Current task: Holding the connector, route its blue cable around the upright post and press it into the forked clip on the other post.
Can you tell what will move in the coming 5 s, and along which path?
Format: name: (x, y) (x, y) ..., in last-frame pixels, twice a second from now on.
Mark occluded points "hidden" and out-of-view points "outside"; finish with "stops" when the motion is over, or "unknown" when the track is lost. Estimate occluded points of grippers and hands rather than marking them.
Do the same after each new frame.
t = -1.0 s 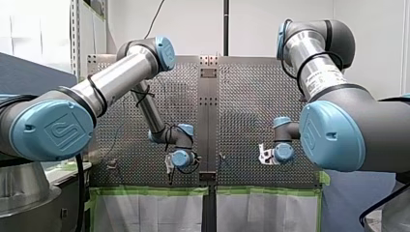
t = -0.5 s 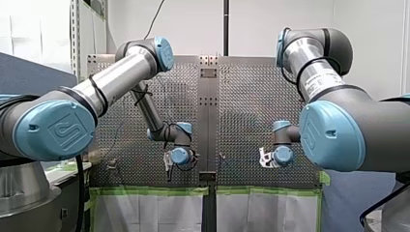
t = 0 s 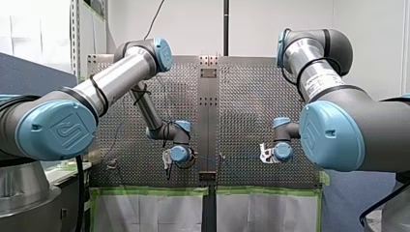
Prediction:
robot's left gripper: (191, 155) (190, 155) (189, 156) (189, 156) (190, 158) (192, 162) (196, 159) (210, 157) (220, 157) (218, 157) (217, 159)

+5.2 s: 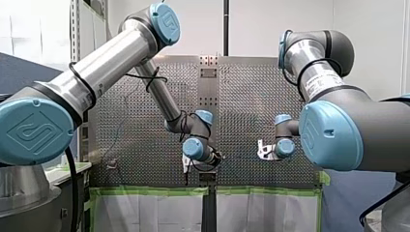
robot's left gripper: (217, 159) (215, 162) (214, 163) (210, 165) (210, 155) (203, 149) (202, 144) (200, 136) (197, 128) (189, 119) (188, 111)
robot's right gripper: (277, 154) (276, 155) (275, 155) (275, 155) (273, 155) (272, 156) (272, 155) (272, 156) (271, 156) (273, 154) (272, 139)

